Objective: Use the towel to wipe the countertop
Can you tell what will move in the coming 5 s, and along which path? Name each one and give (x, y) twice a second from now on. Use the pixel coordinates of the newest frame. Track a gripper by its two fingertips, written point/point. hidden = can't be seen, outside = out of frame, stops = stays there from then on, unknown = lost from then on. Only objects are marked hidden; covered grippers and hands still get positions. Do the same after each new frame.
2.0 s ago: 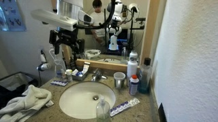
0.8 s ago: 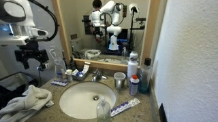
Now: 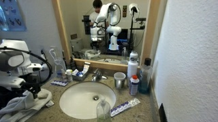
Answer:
white towel: (27, 104) (26, 105) (30, 104) (31, 102) (28, 101) (26, 103) (29, 103) (33, 101) (29, 101) (27, 104) (41, 106)
gripper: (36, 97)/(22, 96) (33, 108)/(19, 107) (35, 105)/(30, 106) (45, 99)/(42, 99) (37, 96)/(34, 96) (33, 101)/(29, 101) (47, 105)/(44, 105) (48, 96)/(45, 97) (34, 95)/(31, 95) (33, 102)/(30, 102) (46, 108)/(42, 108)

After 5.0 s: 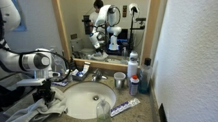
white towel: (41, 106) (45, 108) (51, 114) (59, 116) (60, 116) (57, 116) (57, 117) (57, 117) (49, 106) (38, 98) (35, 101)
gripper: (46, 108)/(42, 108) (52, 108)/(49, 108) outside outside outside (54, 119)/(53, 118) outside outside (51, 103)/(49, 103) (36, 89)/(33, 88) (38, 99)/(35, 99)

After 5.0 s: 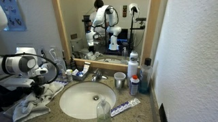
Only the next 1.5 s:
gripper: (38, 99)/(35, 99) (42, 98)/(33, 97) (45, 84)/(34, 83) (48, 58)/(36, 59)

